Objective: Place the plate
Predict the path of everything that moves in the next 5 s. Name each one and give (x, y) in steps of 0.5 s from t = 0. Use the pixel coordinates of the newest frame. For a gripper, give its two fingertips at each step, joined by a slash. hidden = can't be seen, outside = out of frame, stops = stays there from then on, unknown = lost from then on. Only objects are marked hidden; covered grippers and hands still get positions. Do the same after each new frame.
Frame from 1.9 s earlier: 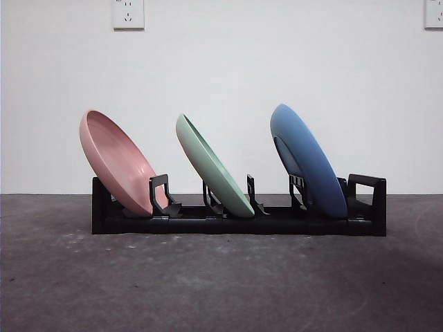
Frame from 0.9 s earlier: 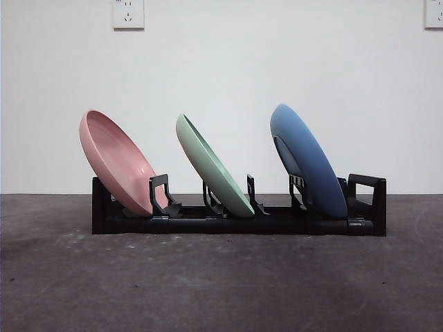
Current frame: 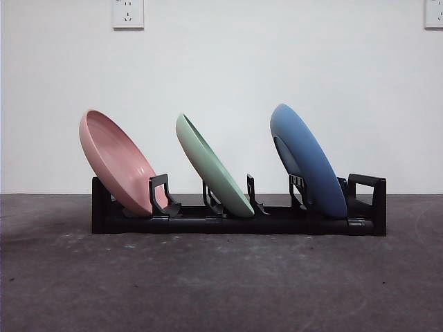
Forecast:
blue plate: (308, 161) (308, 161) (308, 161) (307, 161) (303, 134) (314, 31) (338, 15) (283, 105) (248, 213) (229, 243) (217, 261)
right gripper: outside (327, 16)/(381, 53) (285, 68)/(326, 90) (265, 106)/(287, 114) (271, 87)/(276, 88) outside outside (259, 87)/(266, 88) (215, 222)/(223, 221) (192, 267)/(207, 255) (151, 227)/(185, 212)

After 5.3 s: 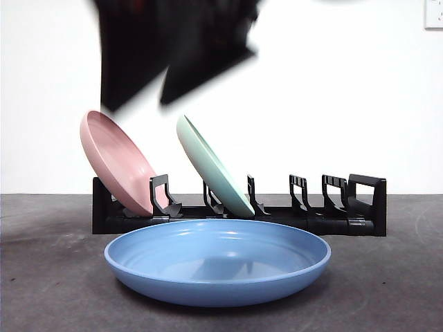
pink plate: (123, 163) (123, 163) (123, 163) (123, 163) (123, 163) (123, 163) (123, 163) (121, 163) (118, 136) (106, 103) (114, 58)
left gripper: outside outside (69, 50)/(109, 38) (76, 79)/(114, 75) (84, 114)/(121, 121) (78, 116)/(115, 122) (81, 117)/(108, 122) (89, 123)/(99, 127) (87, 99)/(93, 102) (70, 67)/(76, 70) outside
right gripper: (109, 112)/(163, 105) (302, 49)/(343, 60) (351, 55)/(394, 69) (356, 56)/(399, 71) stops

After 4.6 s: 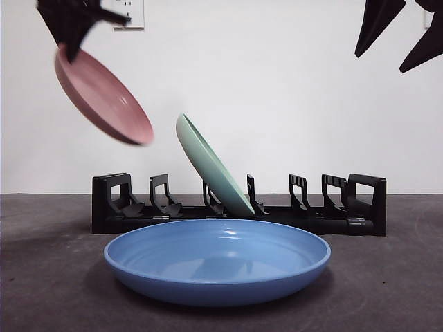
blue plate: (217, 261) (219, 261) (220, 261) (219, 261) (219, 261) (219, 261) (218, 261) (217, 261) (217, 262) (212, 259) (196, 259)
pink plate: (103, 95) (117, 47) (128, 8) hidden hidden hidden (136, 71) (155, 172) (191, 231) (208, 238) (194, 241)
left gripper: (66, 60)/(71, 63) outside outside outside outside outside (57, 64)/(67, 57) (67, 162)/(78, 155) (99, 221)/(110, 215) (112, 240)/(138, 233) (102, 187)/(145, 176)
right gripper: (357, 57)/(401, 72) (358, 57)/(401, 72) (358, 58)/(402, 73) (360, 61)/(405, 77) (362, 64)/(407, 79) (364, 66)/(410, 81) (365, 66)/(411, 82) (365, 66)/(411, 82) (365, 67)/(411, 83) (366, 68)/(412, 84) (368, 69)/(414, 85)

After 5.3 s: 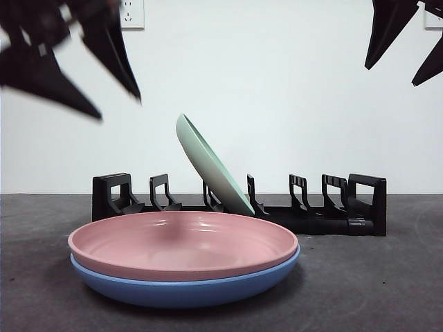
green plate: (213, 167) (213, 167) (213, 167) (213, 167) (213, 167) (197, 132) (194, 95) (188, 70) (172, 100) (204, 177) (203, 231)
right gripper: (368, 69)/(414, 85) (318, 59)/(359, 81) (201, 53)/(232, 85) (165, 107)/(194, 126) (174, 122)/(181, 123) (163, 82)/(169, 82) (158, 48)/(164, 48) (145, 21)/(151, 21) (118, 61)/(125, 62) (156, 161)/(163, 162) (142, 239)/(152, 236)

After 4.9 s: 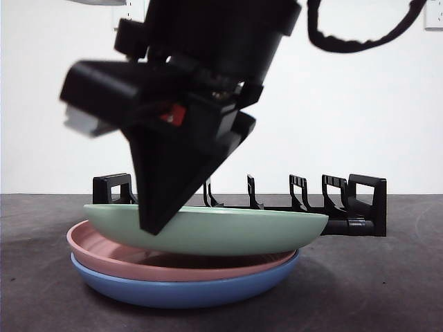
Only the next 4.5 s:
green plate: (206, 229) (191, 240) (184, 239) stops
left gripper: outside outside outside outside (65, 30)/(89, 26) (75, 35)/(80, 34) outside outside outside outside
right gripper: (147, 232)/(156, 231) (123, 264)/(138, 250) (135, 82)/(171, 75) (323, 77)/(347, 69) (377, 82)/(394, 75) (383, 77)/(387, 77) (383, 77)/(387, 77) (382, 76)/(386, 76) (386, 72)/(389, 72) outside

